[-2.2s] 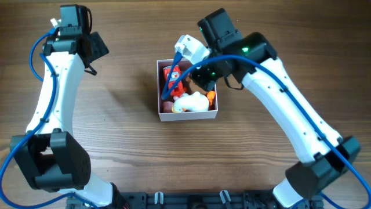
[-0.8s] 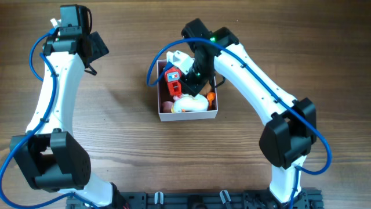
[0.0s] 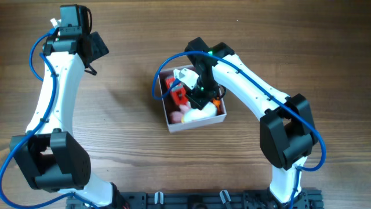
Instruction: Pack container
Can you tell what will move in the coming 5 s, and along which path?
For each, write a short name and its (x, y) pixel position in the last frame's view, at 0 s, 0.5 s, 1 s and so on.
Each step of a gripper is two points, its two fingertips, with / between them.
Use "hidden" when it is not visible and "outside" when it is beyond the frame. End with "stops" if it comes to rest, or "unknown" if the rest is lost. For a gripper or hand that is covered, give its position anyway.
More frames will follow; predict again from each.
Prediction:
robot's right gripper: (194, 108)/(194, 108) (186, 92)/(186, 92) (190, 95)/(190, 94) (187, 97)/(187, 97) (181, 100)/(181, 100) (177, 97)/(177, 97) (194, 77)/(194, 77) (194, 83)/(194, 83) (190, 93)/(190, 93) (189, 102)/(189, 102) (192, 98)/(192, 98)

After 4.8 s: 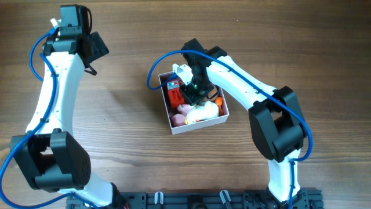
robot's right gripper: (187, 103)/(187, 103) (191, 85)/(191, 85) (193, 87)/(193, 87) (182, 86)/(182, 86) (181, 89)/(181, 89) (180, 90)/(180, 90) (178, 87)/(178, 87) (178, 89)/(178, 89) (218, 38)/(238, 29) (271, 33)/(302, 31) (271, 33)/(302, 31)

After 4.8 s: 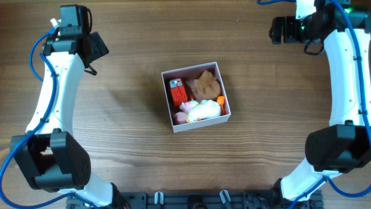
robot's right gripper: (271, 33)/(302, 31) (271, 33)/(302, 31) (271, 33)/(302, 31) (271, 33)/(302, 31) (271, 33)/(302, 31) (271, 29)/(302, 27) (268, 6)/(299, 1) (320, 88)/outside (284, 110)/(327, 100) (269, 107)/(301, 104) (269, 109)/(300, 108)

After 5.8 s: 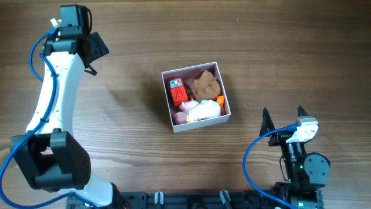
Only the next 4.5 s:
robot's left gripper: (68, 61)/(96, 48) (68, 61)/(96, 48) (69, 57)/(97, 43) (46, 52)/(86, 36) (42, 113)/(78, 102) (84, 106)/(113, 103) (93, 114)/(120, 109) stops

